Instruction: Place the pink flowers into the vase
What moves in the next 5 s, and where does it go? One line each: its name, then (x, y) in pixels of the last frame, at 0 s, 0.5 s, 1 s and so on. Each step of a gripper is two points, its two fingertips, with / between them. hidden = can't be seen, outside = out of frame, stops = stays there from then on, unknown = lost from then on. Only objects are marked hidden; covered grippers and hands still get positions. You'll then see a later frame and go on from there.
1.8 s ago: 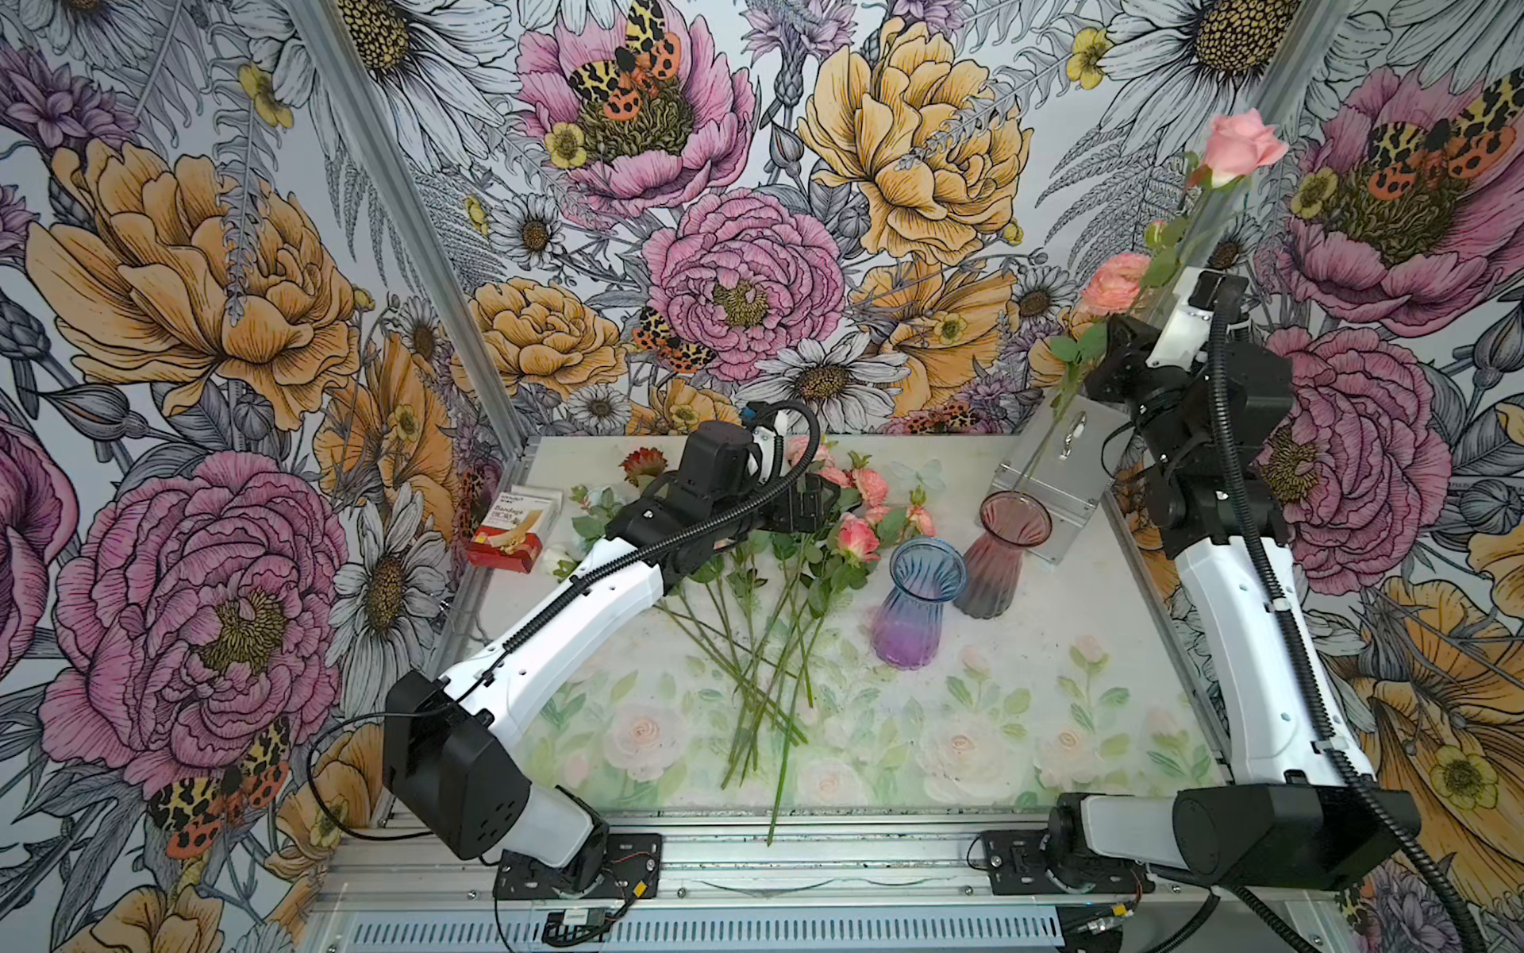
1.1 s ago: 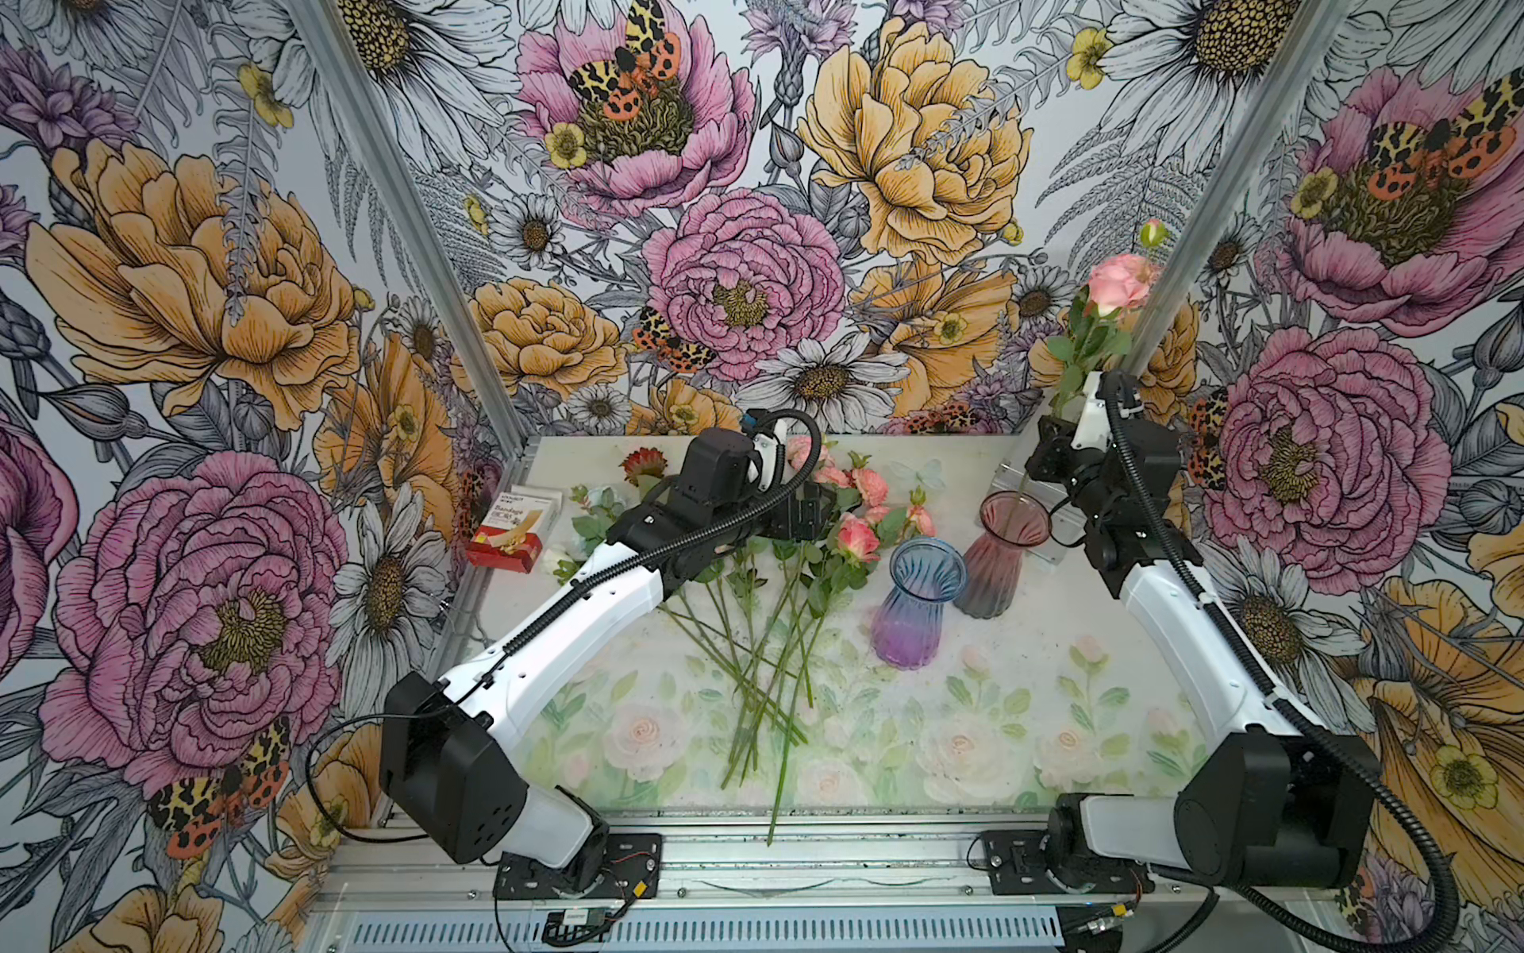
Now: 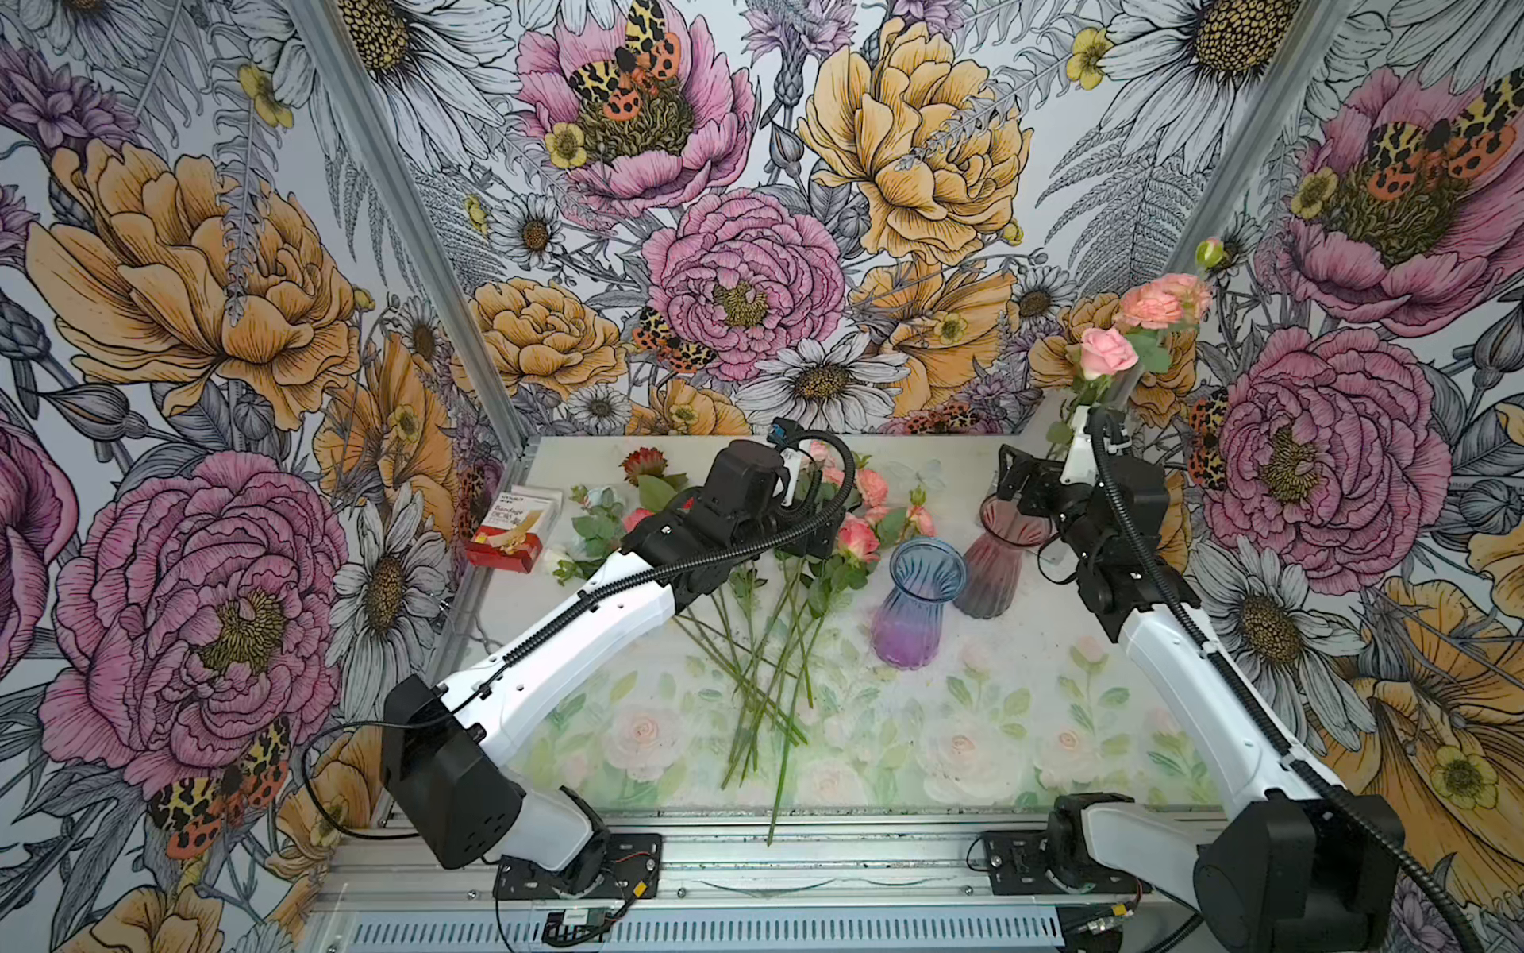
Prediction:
coral pink rose: (814, 643) (814, 643) (814, 643) (814, 643) (815, 642) (816, 638) (819, 620) (822, 569) (824, 502) (826, 434) (824, 409)
left gripper: (841, 524)/(826, 553) (838, 572)/(817, 596) (839, 586)/(814, 602) (840, 601)/(811, 609) (838, 608)/(813, 611) (832, 605)/(817, 607) (821, 583)/(812, 586) (812, 532)/(803, 537) (817, 479)/(810, 486) (822, 426)/(816, 435) (823, 407)/(818, 418)
right gripper: (1002, 448)/(1000, 493) (993, 424)/(995, 476) (956, 440)/(970, 488) (920, 455)/(945, 500) (903, 462)/(933, 505) (904, 461)/(933, 503) (905, 460)/(933, 503) (892, 457)/(921, 499) (860, 449)/(891, 490) (827, 441)/(860, 480) (816, 435)/(841, 465)

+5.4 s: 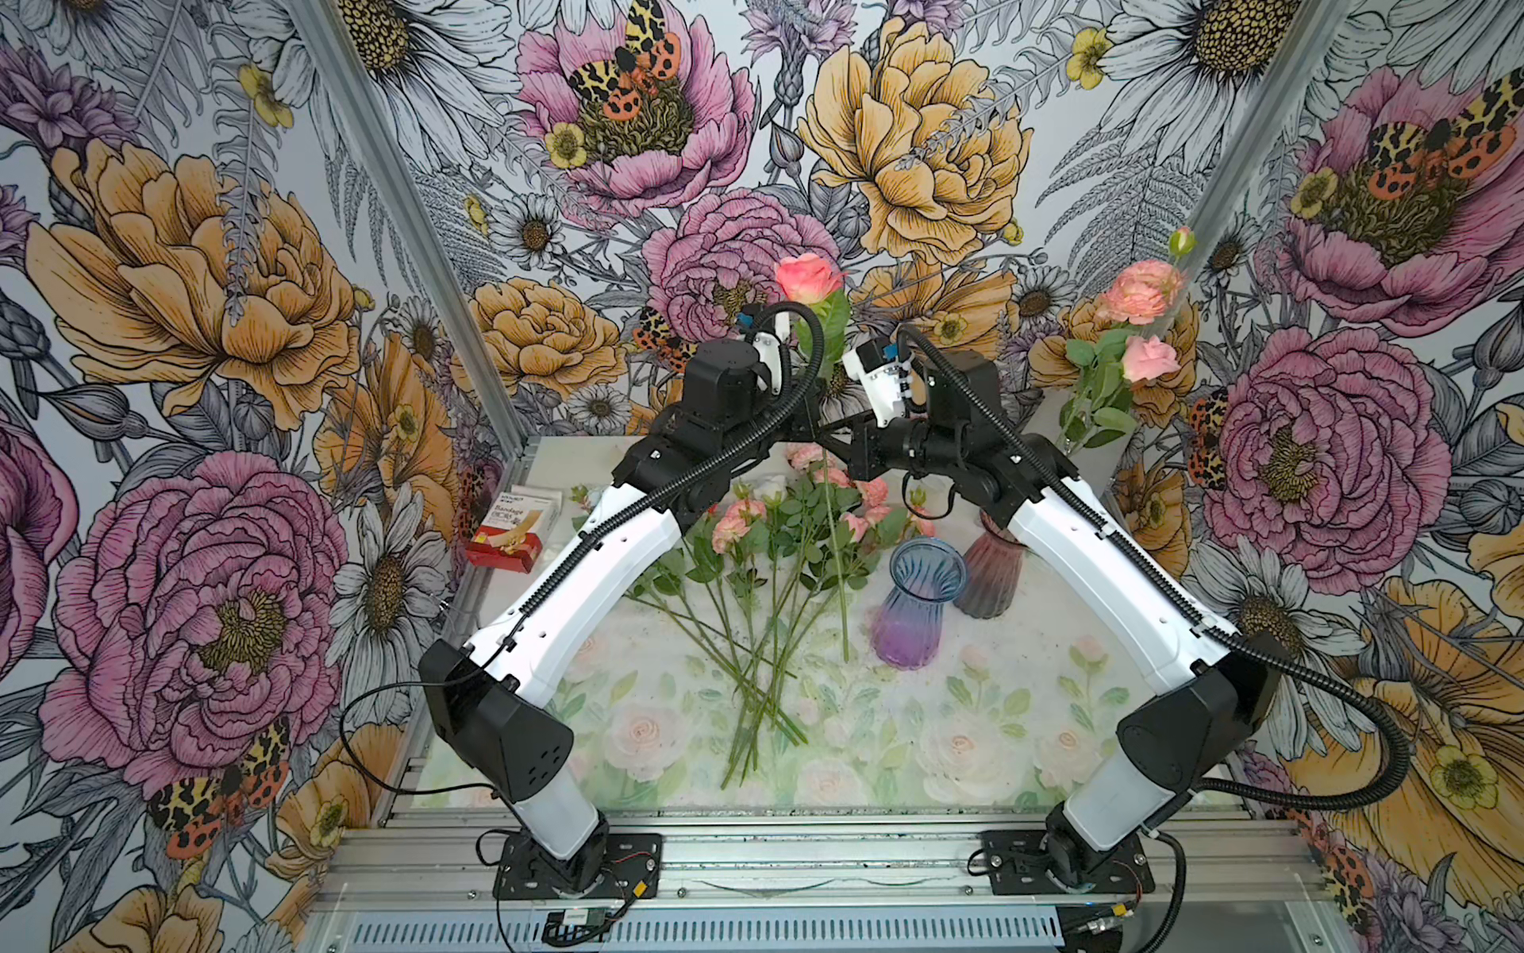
coral pink rose: (822, 412) (829, 413) (931, 342) (1066, 292) (1126, 300) (1122, 326) (1096, 371) (1072, 406) (1063, 431) (1071, 442) (1079, 443)
left gripper: (822, 410)/(817, 422) (808, 380)/(801, 420) (836, 414)/(822, 457) (878, 463)/(854, 505) (893, 482)/(865, 521) (896, 489)/(867, 527) (897, 495)/(869, 532) (892, 499)/(864, 536) (860, 485)/(842, 524) (810, 474)/(801, 513) (767, 492)/(761, 526)
right gripper: (819, 431)/(831, 450) (817, 431)/(826, 443) (905, 375)/(913, 387) (1024, 340)/(1028, 352) (1082, 358)/(1081, 370) (1084, 387)/(1079, 399) (1063, 424)/(1059, 436) (1042, 454)/(1037, 466) (1017, 452)/(1013, 484) (1003, 442)/(1003, 489) (971, 439)/(981, 491)

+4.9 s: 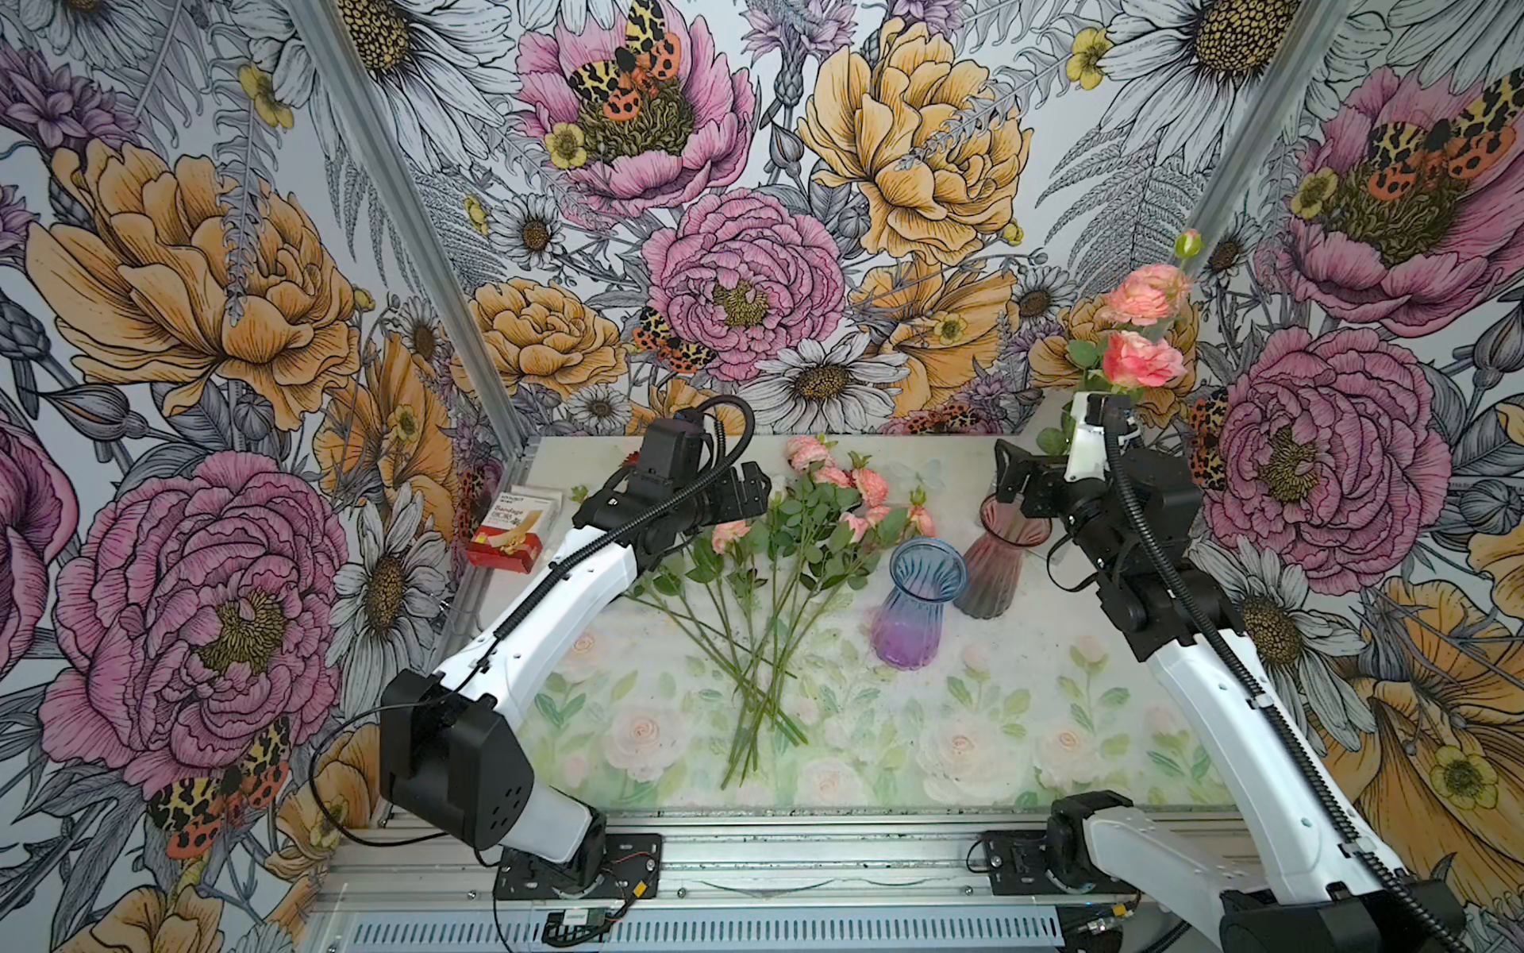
pink flower stem with two blooms: (745, 586) (745, 586) (745, 586) (743, 586) (741, 586) (732, 533) (732, 433) (767, 381) (795, 376) (813, 372) (838, 364)
left gripper: (767, 474)/(762, 510) (771, 544)/(755, 572) (774, 574)/(741, 593) (762, 585)/(738, 596) (750, 596)/(736, 600) (742, 554)/(733, 558) (749, 470)/(742, 478) (794, 425)/(787, 435) (825, 422)/(818, 431) (821, 405)/(813, 427) (807, 377)/(798, 421)
right gripper: (998, 441)/(1000, 491) (883, 453)/(915, 503) (822, 496)/(860, 534) (827, 493)/(863, 532) (832, 491)/(866, 529) (836, 494)/(869, 532) (834, 496)/(868, 534) (827, 491)/(866, 530) (823, 475)/(860, 512) (833, 457)/(860, 486) (851, 442)/(864, 458)

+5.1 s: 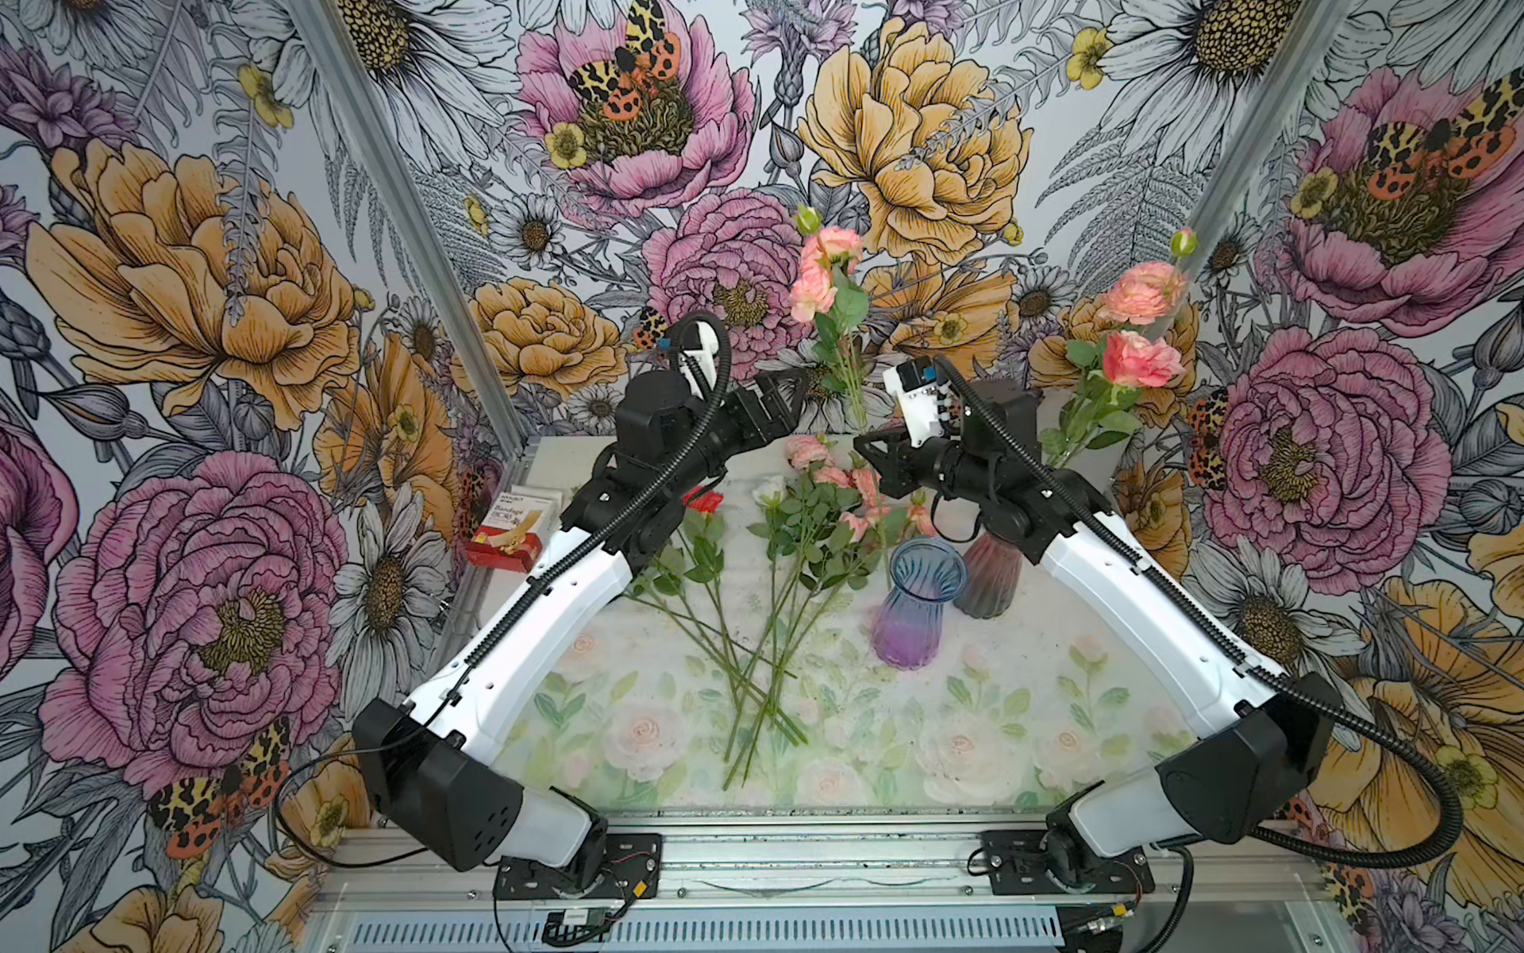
pink flower stem with two blooms: (843, 362) (1006, 275) (1061, 288) (1074, 286) (1059, 337) (1040, 399) (1034, 434) stops
left gripper: (805, 372)/(795, 419) (797, 425)/(785, 469) (809, 446)/(795, 487) (825, 461)/(809, 502) (832, 467)/(816, 508) (835, 471)/(818, 511) (824, 475)/(808, 516) (798, 489)/(787, 528) (808, 525)/(791, 556) (816, 548)/(788, 569) (810, 561)/(774, 575)
right gripper: (855, 438)/(864, 453) (986, 385)/(991, 399) (1041, 412)/(1038, 425) (1048, 410)/(1043, 424) (1033, 442)/(1028, 456) (1015, 475)/(1012, 492) (1000, 473)/(1000, 506) (983, 456)/(985, 509) (953, 443)/(966, 497) (898, 454)/(923, 502) (863, 469)/(892, 514)

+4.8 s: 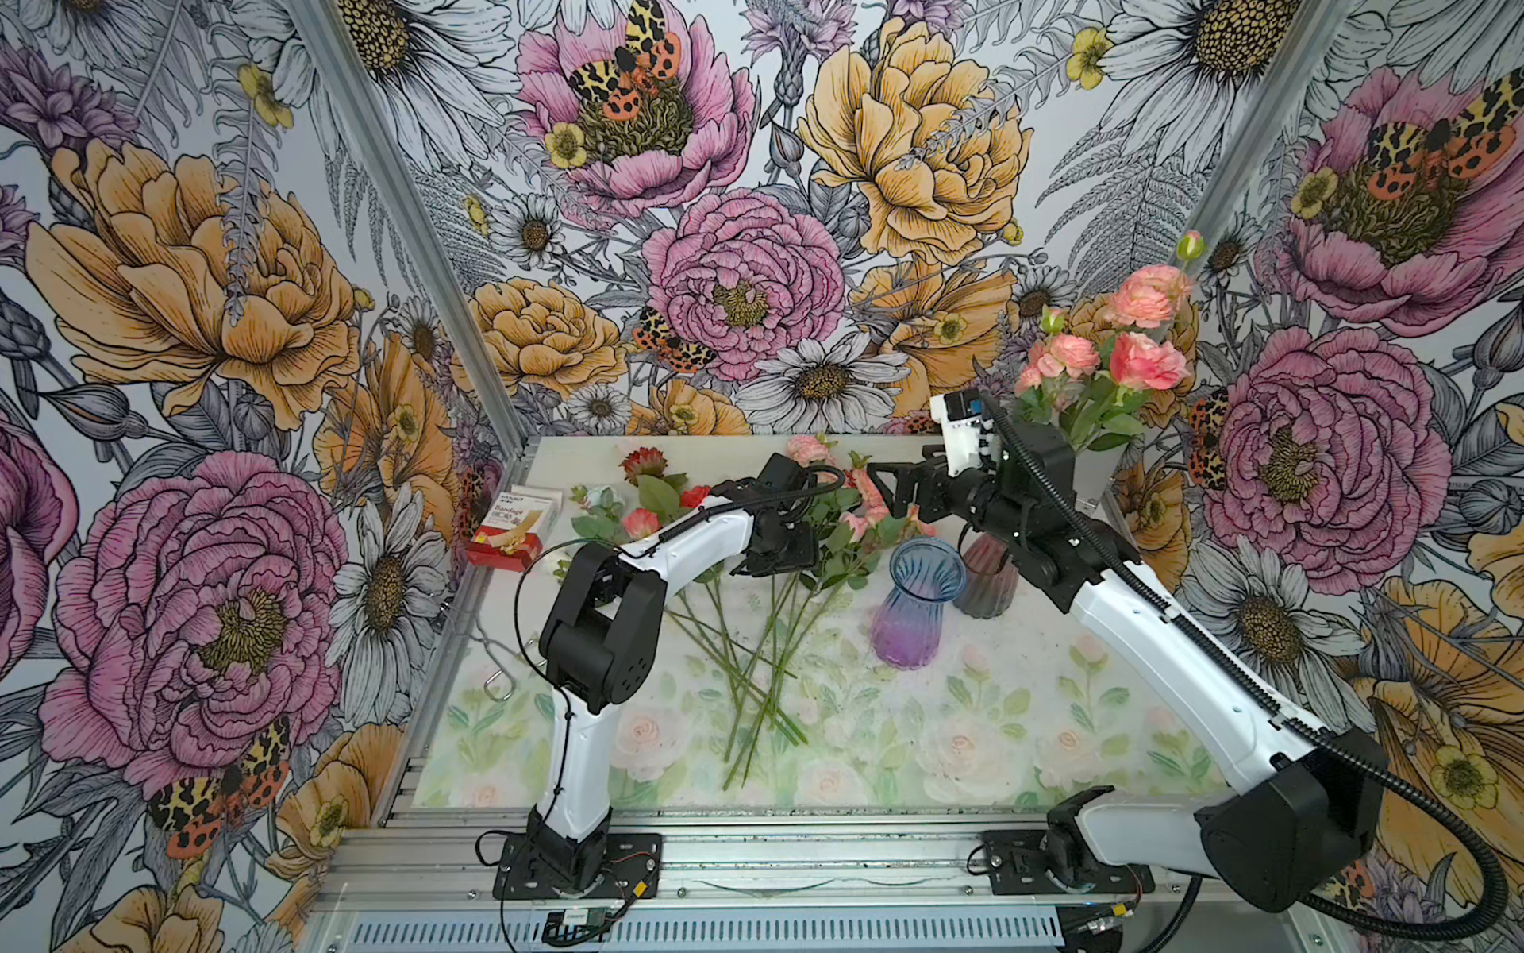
left gripper: (812, 555)/(776, 572) (807, 569)/(769, 579) (802, 580)/(764, 586) (802, 582)/(764, 586) (805, 578)/(766, 581) (807, 574)/(769, 577) (805, 577)/(767, 579) (803, 586)/(764, 591) (800, 576)/(763, 580) (797, 566)/(761, 569) (795, 557)/(759, 560)

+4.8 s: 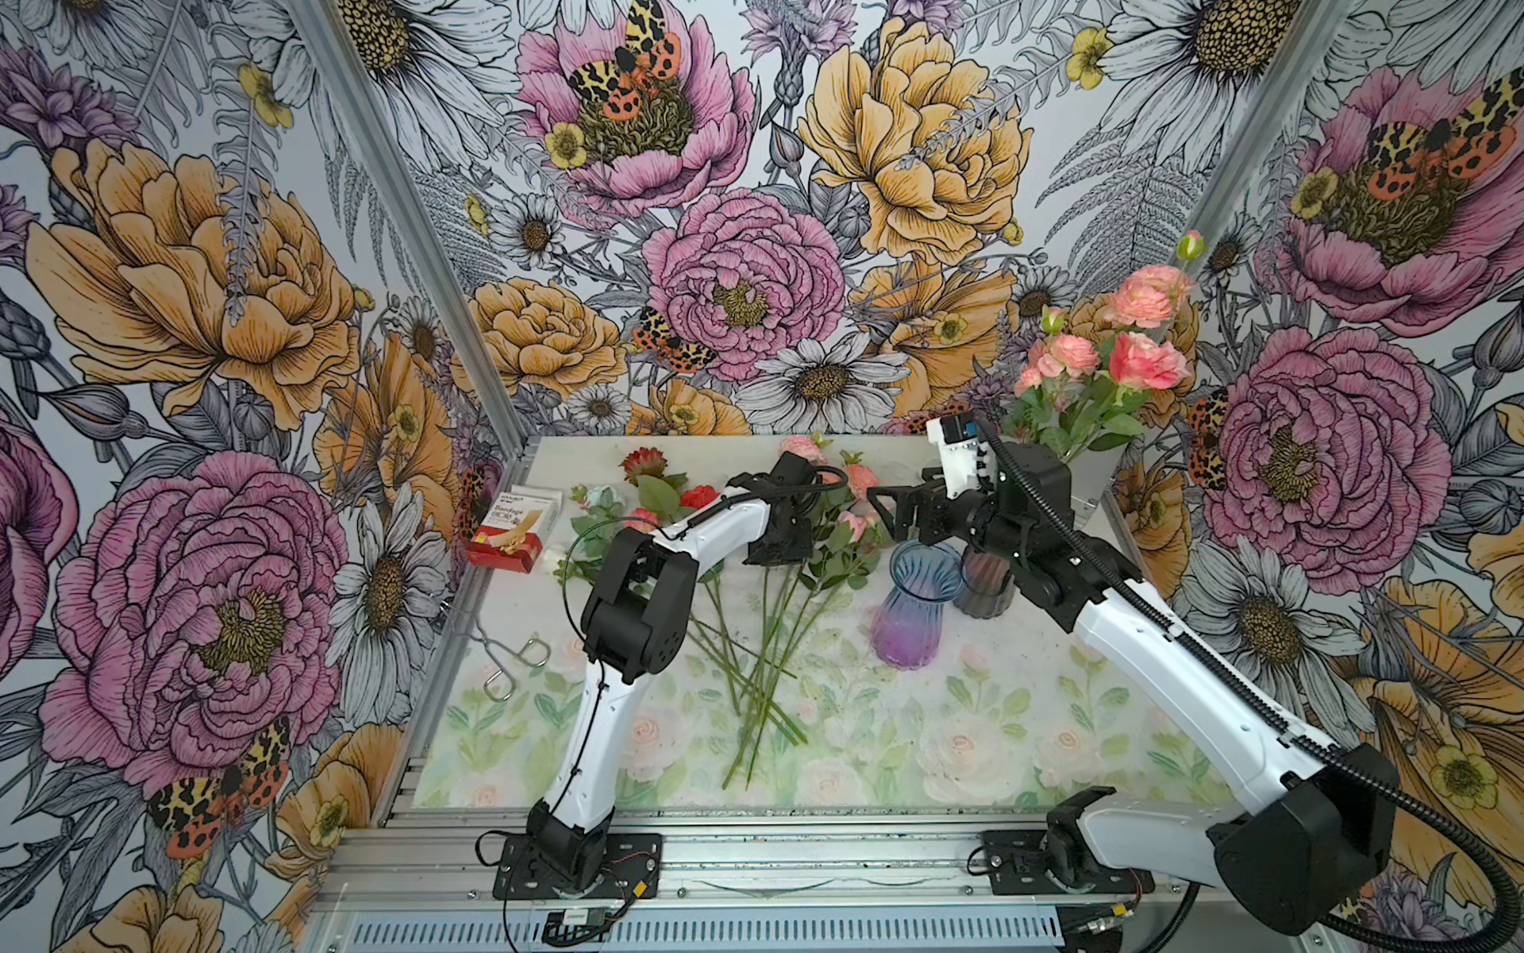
light pink flower with bud: (776, 543) (776, 543) (776, 543) (776, 543) (776, 543) (776, 543) (776, 543) (776, 543) (773, 526) (770, 509) (771, 457)
left gripper: (795, 560)/(760, 562) (794, 553)/(758, 555) (791, 549)/(756, 552) (788, 550)/(753, 553) (789, 543)/(753, 545) (793, 534)/(757, 536) (791, 538)/(760, 541) (783, 543)/(764, 546) (778, 527)/(763, 530) (773, 511)/(762, 514) (771, 476)/(762, 479)

